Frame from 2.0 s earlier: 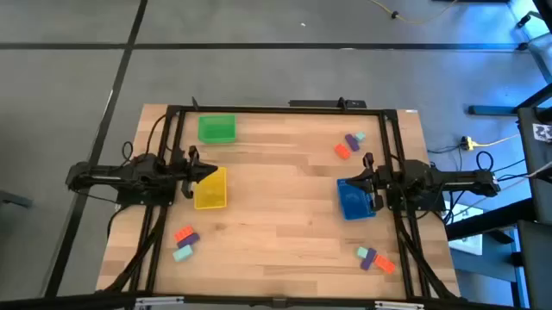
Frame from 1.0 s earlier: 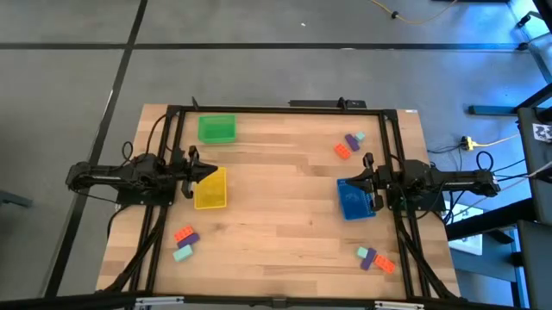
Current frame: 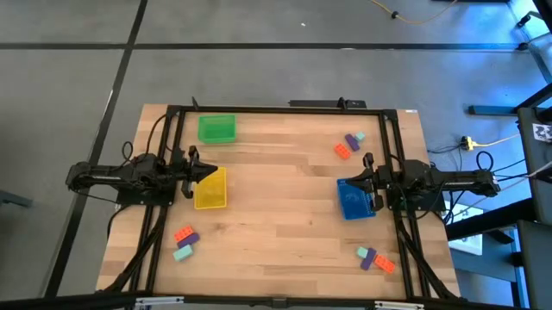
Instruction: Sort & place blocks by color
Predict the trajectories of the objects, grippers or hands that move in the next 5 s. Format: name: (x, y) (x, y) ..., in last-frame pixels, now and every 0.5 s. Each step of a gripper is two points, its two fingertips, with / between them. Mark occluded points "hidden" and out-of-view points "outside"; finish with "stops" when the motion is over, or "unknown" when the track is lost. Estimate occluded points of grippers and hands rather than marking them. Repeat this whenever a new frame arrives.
robot's left gripper: (218, 169)/(218, 169) (218, 169)/(218, 169) (218, 169)/(218, 169) (218, 169)/(218, 169) (218, 169)/(218, 169) (218, 167)/(218, 167) (210, 149)/(210, 149) (217, 147)/(219, 154) (211, 187)/(213, 198) (190, 244)/(192, 256) (188, 248)/(190, 259)

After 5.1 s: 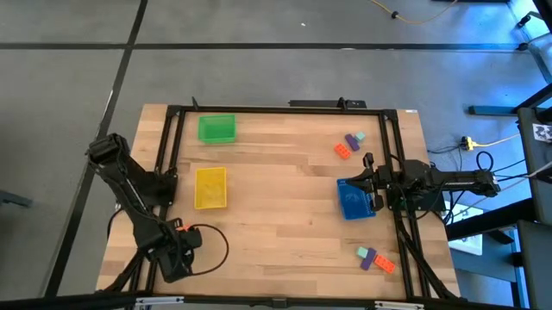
long mint block: hidden hidden hidden hidden hidden (227, 178) (240, 150) (243, 146) (243, 146) (243, 146) (258, 146)
robot's left gripper: (186, 246)/(189, 257) (183, 246)/(186, 257) (184, 251)/(186, 260) (184, 253)/(185, 260) (189, 247)/(188, 253) (230, 165)/(231, 172) (244, 145)/(244, 152) (243, 144)/(244, 150) (243, 142)/(244, 148) (243, 143)/(244, 149) (258, 145)/(259, 152)
robot's right gripper: (346, 183)/(346, 182) (346, 183)/(346, 182) (346, 183)/(346, 182) (346, 183)/(346, 182) (346, 183)/(346, 182) (346, 183)/(346, 182) (346, 183)/(346, 182) (346, 183)/(346, 182) (346, 183)/(346, 182) (361, 153)/(361, 153) (348, 149)/(348, 148)

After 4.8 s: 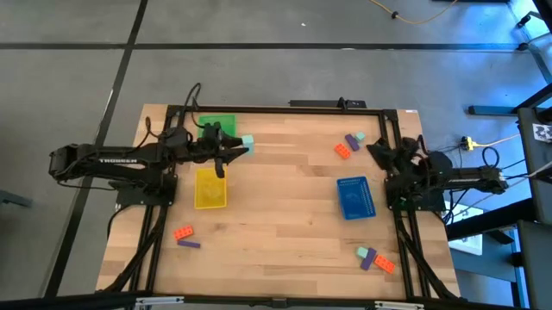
long mint block: (248, 145) (273, 147) (289, 155) (291, 159) (292, 162) (292, 163) (318, 161) (343, 157) (356, 176) hidden hidden
robot's left gripper: (249, 143)/(249, 149) (273, 146)/(273, 152) (289, 152)/(288, 159) (291, 158)/(290, 165) (291, 159)/(290, 166) (290, 157)/(289, 167) (268, 142)/(267, 154) (253, 146)/(253, 158) stops
robot's right gripper: (364, 147)/(364, 147) (324, 155)/(325, 148) (295, 171)/(297, 155) (288, 176)/(288, 160) (287, 173)/(287, 166) (288, 173)/(288, 166) (315, 171)/(315, 163) (344, 166)/(345, 159) (353, 186)/(356, 181) (351, 197)/(357, 194) (355, 200)/(361, 197)

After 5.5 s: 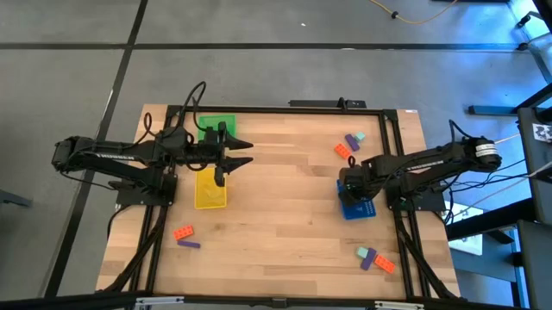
robot's left gripper: (253, 146)/(253, 158) (249, 145)/(249, 156) (236, 133)/(235, 144) (236, 130)/(235, 140) (236, 130)/(235, 140) (236, 130)/(235, 140) (236, 130)/(235, 140) (235, 126)/(234, 136) (235, 126)/(234, 136) (235, 126)/(234, 136) (227, 123)/(226, 133)
robot's right gripper: (354, 201)/(362, 197) (344, 184)/(351, 179) (325, 152)/(328, 145) (327, 148)/(329, 141) (327, 148)/(329, 143) (335, 140)/(349, 138) (353, 131)/(367, 137) (354, 131)/(366, 139) (353, 135)/(365, 143) (356, 137)/(362, 141) (359, 124)/(365, 127)

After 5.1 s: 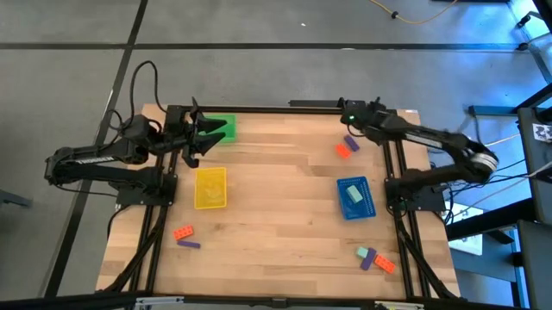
mint cube: hidden hidden (331, 159) (343, 181) (355, 203) (353, 207) (354, 211) (354, 211) (354, 211) (354, 211) hidden
robot's left gripper: (226, 122)/(225, 133) (231, 128)/(230, 138) (239, 131)/(238, 141) (239, 131)/(238, 141) (239, 132)/(238, 142) (239, 132)/(238, 143) (239, 132)/(238, 143) (239, 133)/(238, 142) (239, 133)/(238, 142) (241, 147)/(238, 159) (240, 138)/(240, 149)
robot's right gripper: (359, 119)/(366, 121) (332, 137)/(336, 134) (326, 160)/(327, 155) (328, 170)/(329, 165) (359, 210)/(361, 204) (354, 211)/(357, 205) (356, 213)/(361, 203) (333, 193)/(336, 181) (318, 172)/(321, 158) (319, 169)/(321, 156) (326, 198)/(328, 187)

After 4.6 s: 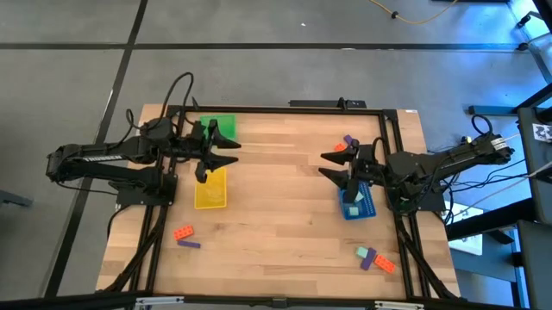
mint cube: (362, 252) (362, 252) (362, 252) hidden hidden hidden hidden (345, 186) (336, 171) hidden hidden
robot's left gripper: (241, 147)/(238, 158) (240, 137)/(240, 148) (239, 131)/(240, 142) (239, 131)/(240, 142) (239, 131)/(240, 142) (239, 131)/(240, 141) (238, 130)/(239, 141) (239, 133)/(239, 144) stops
robot's right gripper: (319, 169)/(321, 156) (338, 217)/(341, 206) (367, 260)/(375, 249) (363, 262)/(372, 251) (358, 260)/(365, 248) (360, 258)/(364, 251) (344, 219)/(347, 212) (342, 190)/(343, 185) (329, 176)/(331, 171) (340, 185)/(344, 181) (360, 203)/(365, 198)

